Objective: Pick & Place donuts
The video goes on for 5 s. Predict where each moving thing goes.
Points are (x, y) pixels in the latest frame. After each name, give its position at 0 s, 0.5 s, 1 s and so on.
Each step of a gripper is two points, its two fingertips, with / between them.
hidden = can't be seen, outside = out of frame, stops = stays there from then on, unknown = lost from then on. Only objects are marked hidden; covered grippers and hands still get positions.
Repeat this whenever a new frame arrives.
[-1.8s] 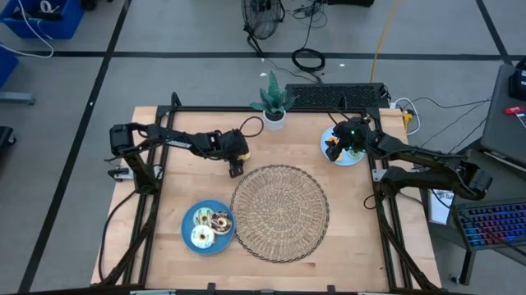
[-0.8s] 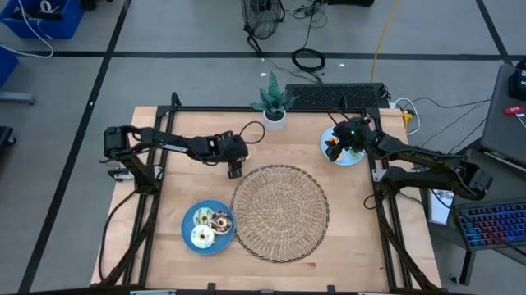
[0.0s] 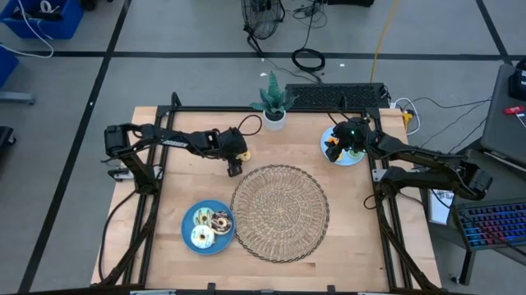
small yellow-orange donut: (244, 155) (244, 155) (245, 155) (247, 156) (253, 158) (267, 161) (277, 164) stops
robot's left gripper: (241, 152)/(243, 161) (241, 150)/(243, 160) (243, 152)/(246, 161) (244, 151)/(246, 160) (247, 157)/(248, 161) (262, 160)/(263, 164) (274, 162)/(275, 167) stops
robot's right gripper: (324, 141)/(331, 135) (324, 141)/(331, 134) (324, 141)/(331, 134) (324, 141)/(331, 134) (320, 143)/(326, 136) (303, 159)/(305, 149) (289, 170)/(290, 159) (278, 171)/(280, 160) stops

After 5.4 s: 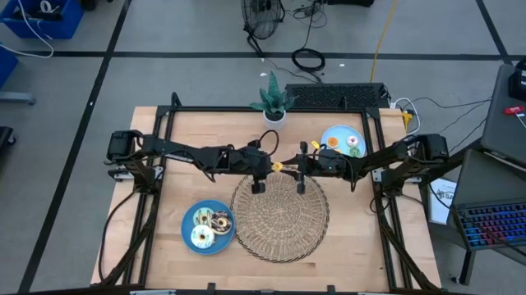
small yellow-orange donut: (277, 166) (276, 167) (278, 168) hidden hidden hidden (340, 136) stops
robot's left gripper: (274, 164)/(275, 169) (272, 153)/(275, 172) (270, 155)/(274, 175) (261, 156)/(264, 177) stops
robot's right gripper: (279, 169)/(280, 164) (279, 169)/(280, 164) (282, 169)/(282, 165) (308, 158)/(308, 156) (336, 143)/(337, 142) (340, 138)/(341, 138) (343, 138)/(344, 137) (343, 137)/(345, 136) (342, 135)/(344, 134) (345, 135)/(346, 135) (342, 139)/(343, 139)

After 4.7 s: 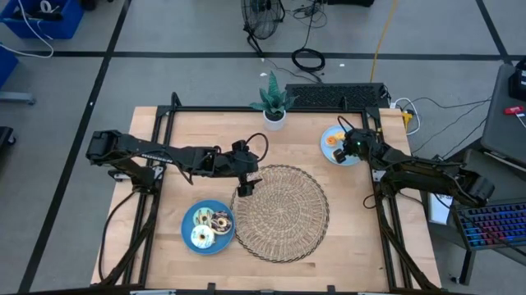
robot's left gripper: (259, 157)/(262, 178) (259, 157)/(262, 178) (258, 158)/(261, 178) (251, 164)/(249, 186) (219, 166)/(217, 185) (211, 167)/(211, 187) stops
robot's right gripper: (343, 139)/(343, 138) (341, 140)/(345, 138) (333, 143)/(340, 139) (327, 154)/(326, 147) (340, 164)/(337, 153) (332, 162)/(333, 152) (332, 150)/(336, 142) stops

